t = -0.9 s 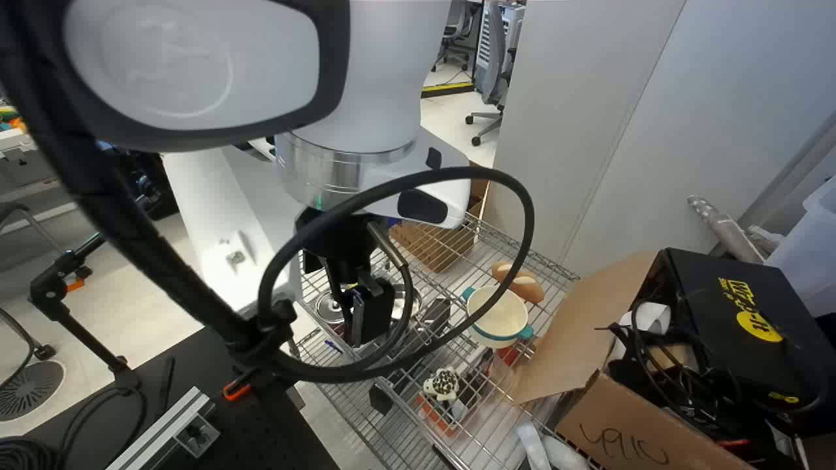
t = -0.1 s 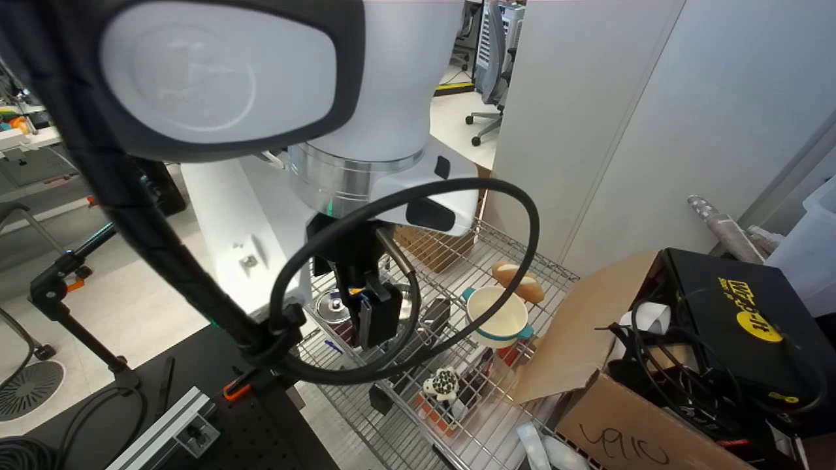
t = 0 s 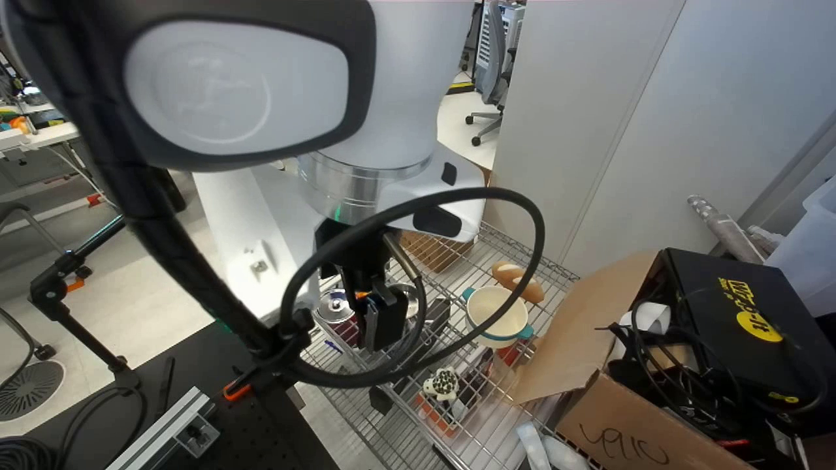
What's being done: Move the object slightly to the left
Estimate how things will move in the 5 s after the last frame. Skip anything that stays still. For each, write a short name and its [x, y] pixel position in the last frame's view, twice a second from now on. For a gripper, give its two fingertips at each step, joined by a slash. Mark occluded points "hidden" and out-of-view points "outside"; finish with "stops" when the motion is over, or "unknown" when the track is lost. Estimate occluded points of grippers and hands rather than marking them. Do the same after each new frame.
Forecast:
black-and-white patterned cup: [444, 385] hidden hidden hidden hidden [444, 385] [444, 382] [429, 369] [398, 346] [387, 331] [388, 330]
gripper: [367, 342]/[332, 280] [429, 374]/[399, 314] [460, 412]/[433, 353] [474, 420]/[448, 368] [461, 410]/[437, 366] [458, 407]/[438, 370] [450, 392]/[443, 379] [437, 376]/[434, 373] [385, 353]/[383, 350] [381, 321]/[379, 318] [379, 330]/[377, 327]

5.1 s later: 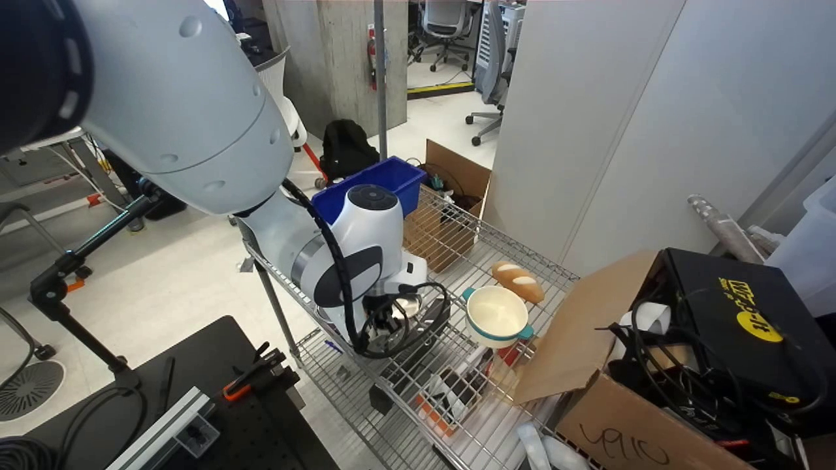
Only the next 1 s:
gripper: [379, 331]/[376, 328] [382, 339]/[370, 323] [378, 355]/[354, 324]

